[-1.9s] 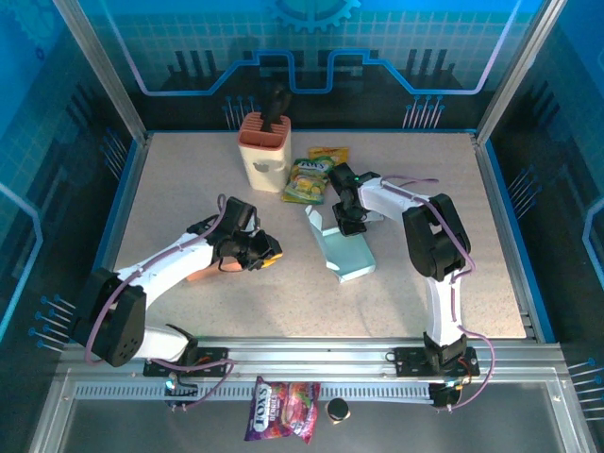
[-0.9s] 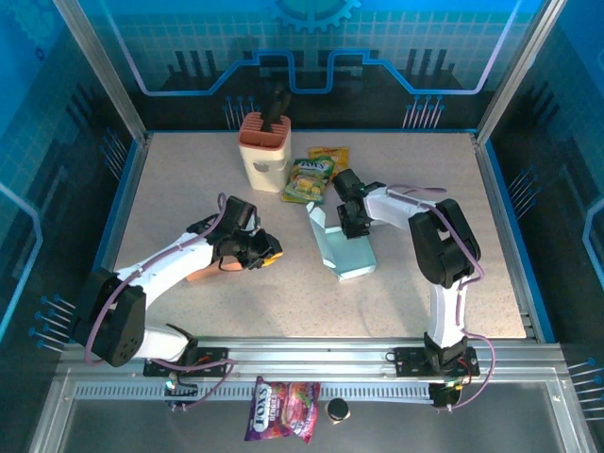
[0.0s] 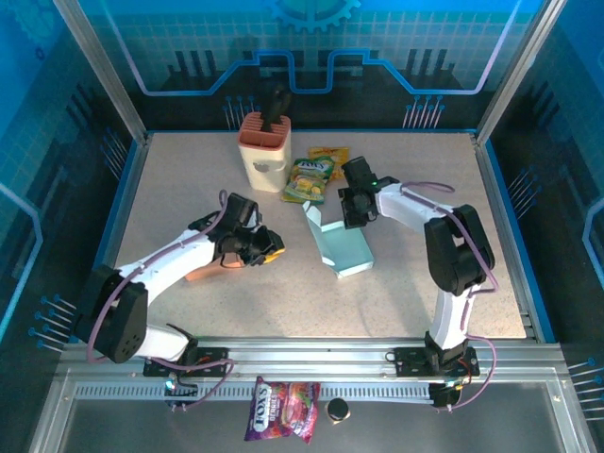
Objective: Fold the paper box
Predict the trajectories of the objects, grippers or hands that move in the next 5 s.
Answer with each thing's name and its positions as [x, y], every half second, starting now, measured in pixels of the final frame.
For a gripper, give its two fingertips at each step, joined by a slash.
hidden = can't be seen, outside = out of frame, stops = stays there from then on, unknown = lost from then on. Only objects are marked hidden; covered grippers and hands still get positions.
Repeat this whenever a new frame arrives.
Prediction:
light blue paper box: [339, 243] [339, 243] [334, 243] [324, 235] [317, 229] [316, 228] [316, 227] [316, 227] [318, 223] [324, 215] [323, 209]
robot's left gripper: [277, 254]/[283, 250] [296, 248]/[302, 244] [308, 245]/[314, 240] [322, 217]/[327, 213] [304, 194]/[312, 187] [271, 201]/[284, 195] [274, 236]/[287, 233] [278, 234]/[287, 233] [282, 228]/[285, 227] [291, 214]/[292, 214] [300, 206]/[302, 206]
robot's right gripper: [344, 201]/[348, 221] [374, 208]/[378, 215] [367, 256]/[368, 257] [340, 272]/[344, 277] [340, 254]/[350, 262] [354, 203]/[370, 202] [341, 205]/[355, 200] [334, 200]/[342, 198] [337, 199]/[337, 199] [350, 199]/[350, 199] [353, 207]/[354, 207]

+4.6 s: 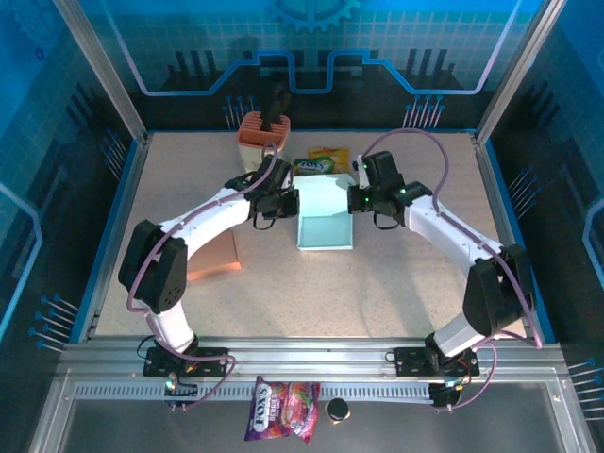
light blue paper box: [325, 213] [322, 208] [320, 203] [319, 199] [328, 218] [328, 227] [326, 226] [325, 226] [323, 223] [322, 218] [324, 212]
robot's left gripper: [294, 209]/[295, 209] [301, 206]/[303, 206] [308, 217]/[311, 217] [297, 199]/[310, 199] [284, 197]/[297, 201] [294, 203]/[306, 208] [288, 201]/[301, 208] [287, 192]/[300, 199] [296, 201]/[298, 202] [295, 200]/[295, 200] [298, 189]/[298, 189]
robot's right gripper: [352, 198]/[353, 198] [353, 211]/[353, 211] [350, 207]/[351, 207] [352, 202]/[353, 202] [369, 214]/[370, 214] [363, 219]/[363, 219] [362, 220]/[362, 220] [360, 219]/[361, 219] [359, 217]/[359, 217] [352, 210]/[352, 210] [348, 191]/[348, 191]

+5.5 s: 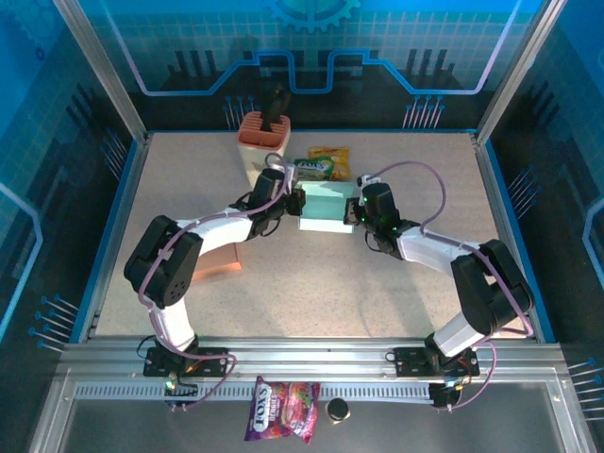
light blue paper box: [327, 207] [331, 211] [335, 215] [338, 219] [340, 221] [342, 223] [344, 225] [347, 229] stops
robot's left gripper: [303, 195]/[303, 195] [309, 206]/[309, 206] [311, 208]/[311, 208] [314, 210]/[314, 210] [316, 212]/[316, 212] [310, 216]/[319, 218] [295, 230]/[310, 232] [308, 230]/[323, 229] [313, 232]/[327, 230] [315, 231]/[328, 229] [318, 232]/[326, 230]
robot's right gripper: [350, 202]/[350, 202] [349, 213]/[360, 213] [360, 223]/[379, 233] [348, 194]/[355, 214] [344, 196]/[346, 209] [344, 205]/[345, 205] [350, 229]/[350, 229] [355, 242]/[359, 258] [376, 210]/[389, 223] [366, 228]/[375, 232] [367, 225]/[380, 230]

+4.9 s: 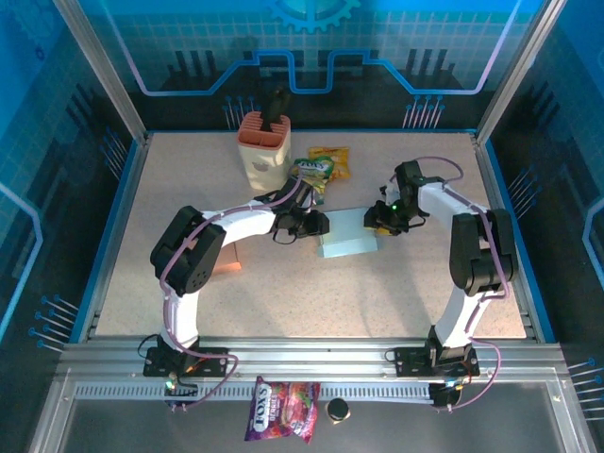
light blue paper box: [346, 232] [346, 234] [342, 233] [341, 230] [342, 226] [343, 233] [342, 241] [341, 250] [340, 253] [336, 255] [333, 256]
robot's left gripper: [317, 232]/[326, 230] [318, 231]/[323, 230] [314, 230]/[317, 229] [311, 230]/[318, 229] [313, 224]/[326, 237] [313, 235]/[322, 261] [316, 238]/[323, 263] [316, 247]/[321, 266] [317, 253]/[320, 269] [309, 257]/[314, 270] [308, 257]/[314, 271]
robot's right gripper: [366, 227]/[377, 231] [361, 221]/[376, 227] [350, 219]/[363, 228] [352, 222]/[359, 230] [355, 219]/[360, 229] [357, 224]/[362, 237] [357, 232]/[362, 245] [355, 242]/[360, 257] [358, 234]/[366, 259] [385, 228]/[397, 247] [351, 243]/[361, 259]

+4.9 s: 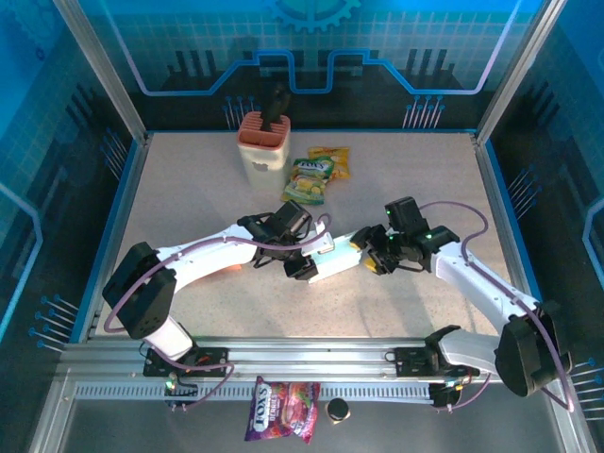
light blue paper box: [333, 256] [333, 256] [332, 257] [329, 256] [326, 256] [323, 256] stops
robot's left gripper: [309, 257]/[314, 271] [308, 256]/[314, 272] [307, 256]/[313, 270] [299, 254]/[304, 268] [297, 255]/[301, 269] [297, 255]/[301, 269] [297, 255]/[301, 269] [296, 254]/[300, 268] [294, 250]/[299, 263] [293, 246]/[300, 262] [294, 237]/[304, 253]
robot's right gripper: [354, 245]/[365, 261] [349, 247]/[355, 258] [349, 237]/[361, 247] [359, 233]/[372, 230] [346, 240]/[357, 234] [348, 236]/[355, 232] [350, 236]/[352, 234] [352, 234]/[352, 234] [351, 237]/[351, 237] [351, 241]/[352, 241] [350, 243]/[350, 243]

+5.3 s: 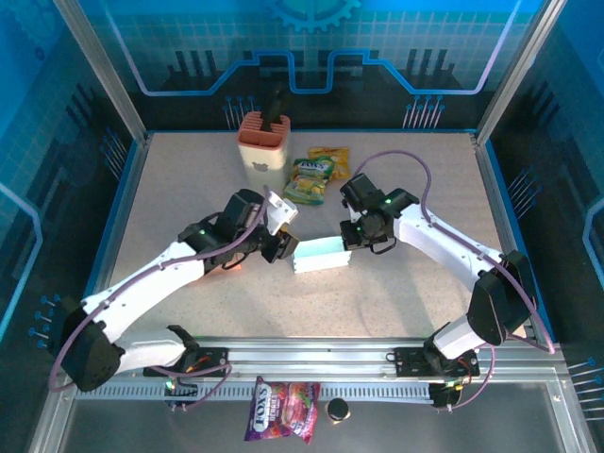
robot's left gripper: [287, 233]/[296, 242] [280, 251]/[290, 255] [281, 246]/[291, 249] [286, 247]/[289, 248] [291, 245]/[291, 245] [294, 245]/[294, 245] [295, 245]/[295, 245] [296, 250]/[296, 250] stops
robot's right gripper: [352, 242]/[352, 242] [352, 242]/[352, 242] [352, 242]/[352, 242] [351, 242]/[352, 242] [352, 242]/[353, 242] [353, 241]/[354, 241] [353, 239]/[354, 239] [355, 242]/[356, 242] [345, 246]/[365, 252] [348, 232]/[355, 256] [346, 242]/[351, 260]

